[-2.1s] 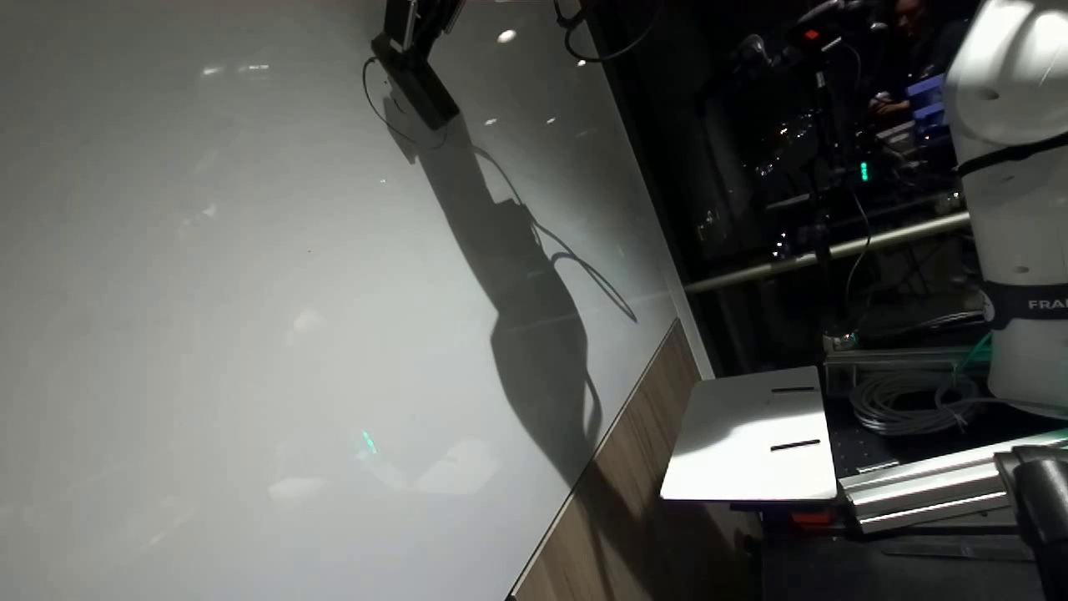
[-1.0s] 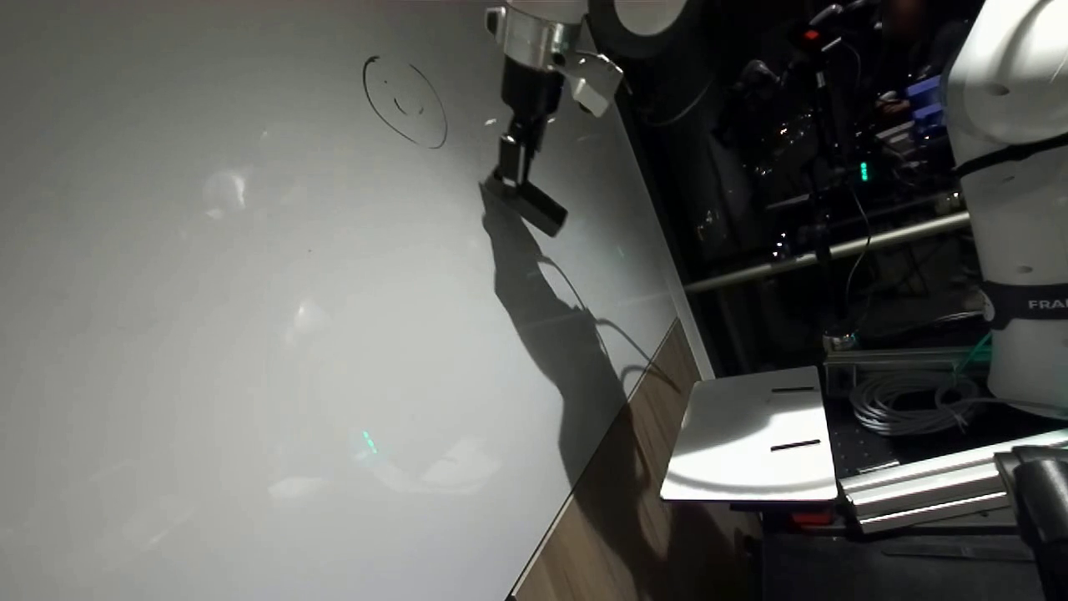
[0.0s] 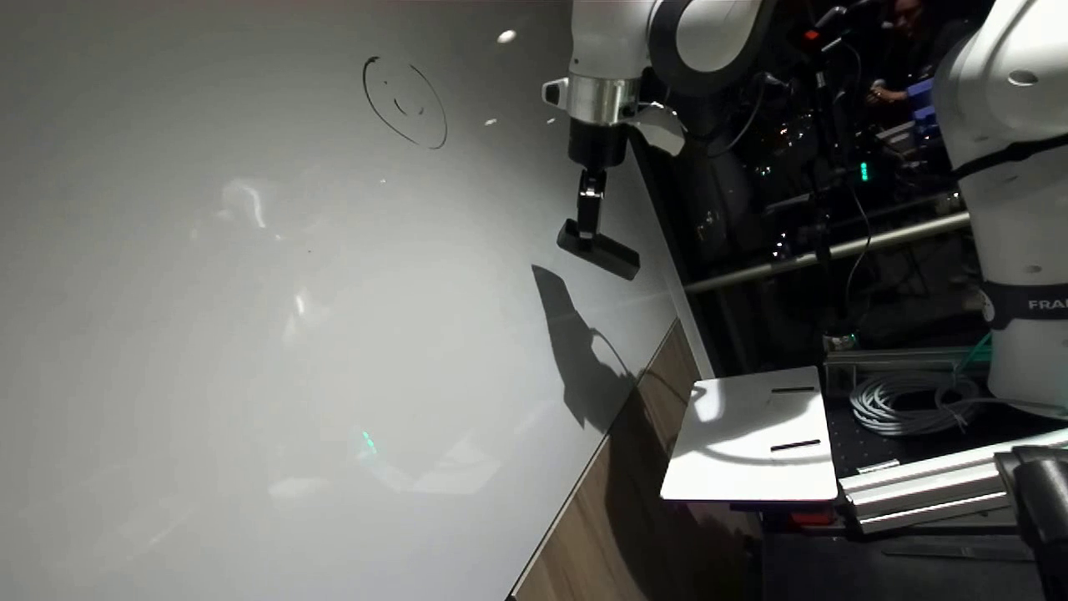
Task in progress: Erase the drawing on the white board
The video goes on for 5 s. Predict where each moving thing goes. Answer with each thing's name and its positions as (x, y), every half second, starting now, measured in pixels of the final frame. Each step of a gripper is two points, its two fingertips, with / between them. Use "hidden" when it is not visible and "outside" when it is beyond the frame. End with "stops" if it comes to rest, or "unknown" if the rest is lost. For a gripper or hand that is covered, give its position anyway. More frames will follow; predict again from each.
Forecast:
black whiteboard eraser: (597, 249) (539, 200) (494, 173) (475, 163) (474, 168) (468, 159) (463, 128) (412, 88) (374, 71) (389, 111) (405, 113)
gripper: (587, 233)/(585, 249) (530, 179)/(523, 191) (488, 156)/(478, 166) (468, 138)/(456, 147) (470, 151)/(458, 161) (468, 141)/(455, 149) (466, 108)/(451, 115) (422, 47)/(404, 51) (371, 34)/(348, 34) (393, 94)/(374, 101) (405, 94)/(388, 103)

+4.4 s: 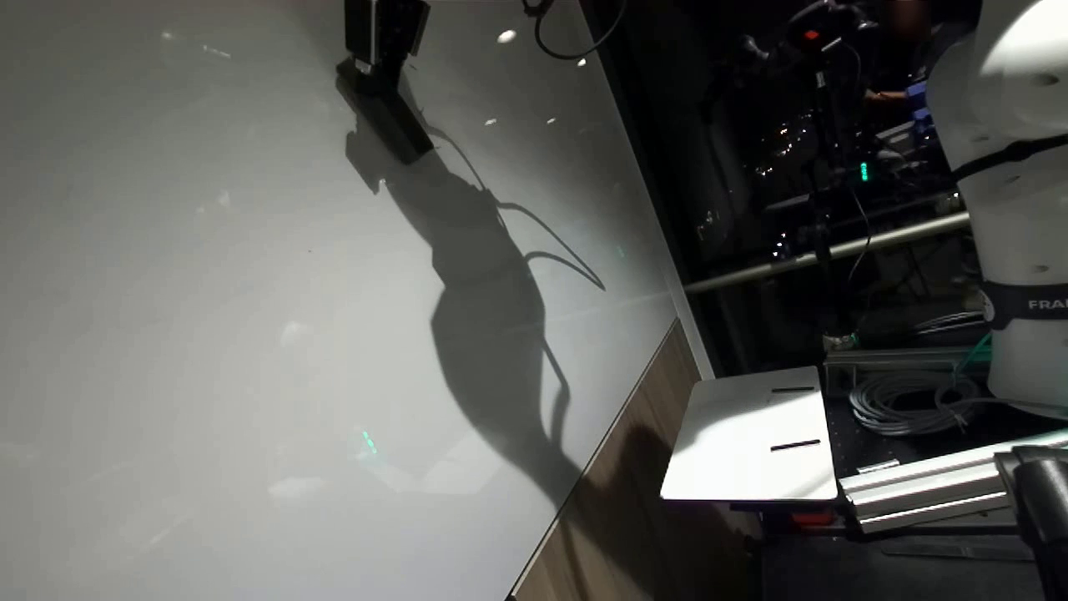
black whiteboard eraser: (385, 110) (401, 112) (427, 119) (440, 127) (441, 143) (424, 155) (407, 132) (410, 116) (421, 106) (432, 96) (438, 98)
gripper: (390, 90)/(370, 96) (401, 95)/(383, 103) (429, 96)/(413, 106) (449, 104)/(434, 115) (445, 119)/(430, 130) (423, 133)/(407, 144) (412, 113)/(395, 123) (399, 76)/(379, 84) (420, 75)/(402, 82) (435, 74)/(417, 82) (443, 77)/(424, 84)

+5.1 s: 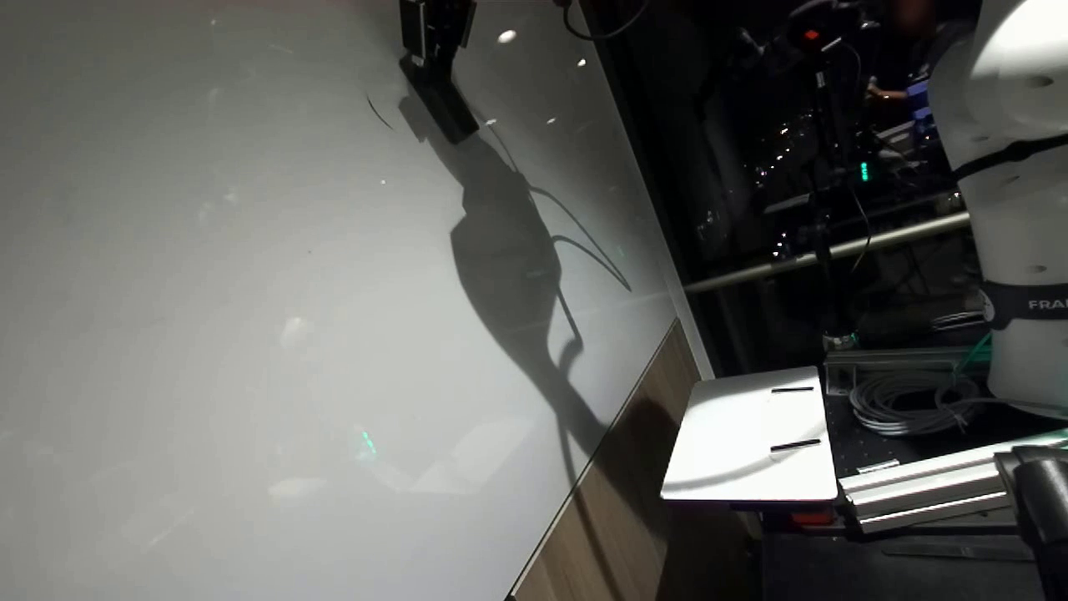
black whiteboard eraser: (439, 99) (445, 136) (439, 160) (428, 166) (413, 150) (401, 135) (402, 124) (404, 99) (407, 113) (411, 148) (406, 135)
gripper: (443, 78)/(425, 85) (449, 115)/(432, 122) (442, 139)/(426, 147) (429, 144)/(413, 152) (406, 120)/(388, 127) (404, 115)/(386, 122) (406, 103)/(388, 110) (409, 79)/(390, 84) (409, 90)/(390, 97) (416, 132)/(399, 141) (423, 146)/(407, 157)

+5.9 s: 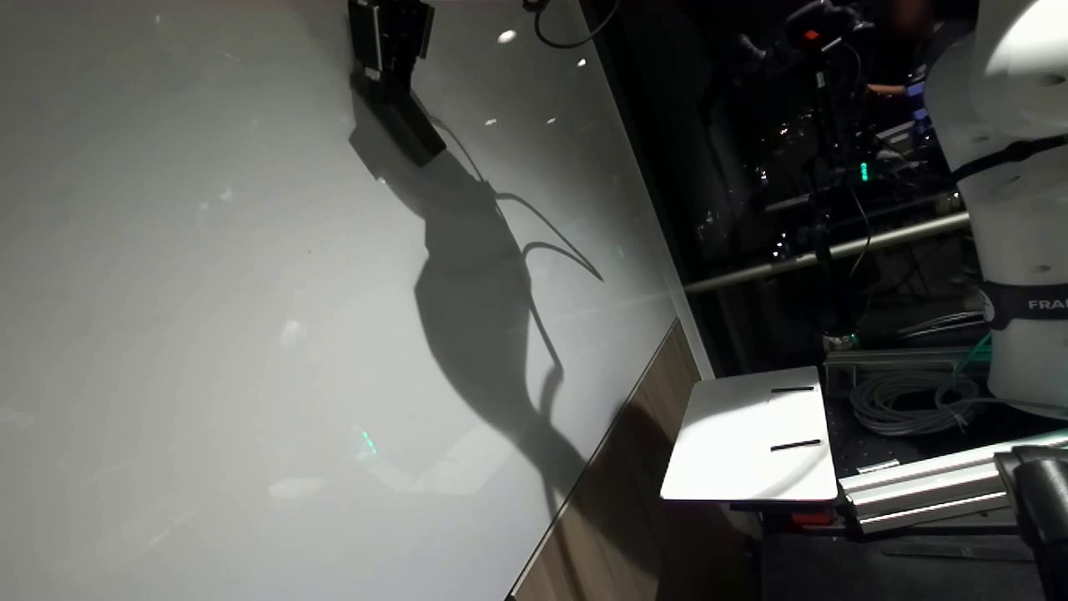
black whiteboard eraser: (397, 114) (397, 105) (474, 207) (563, 246) (635, 279) (680, 307) (692, 351) (707, 394) (706, 398) (704, 399) (713, 396)
gripper: (402, 93)/(383, 101) (398, 80)/(378, 86) (471, 185)/(460, 198) (545, 244)/(540, 259) (636, 257)/(640, 274) (666, 288)/(668, 304) (678, 329)/(677, 344) (685, 372)/(685, 389) (690, 381)/(690, 399) (687, 380)/(687, 398) (696, 378)/(696, 397)

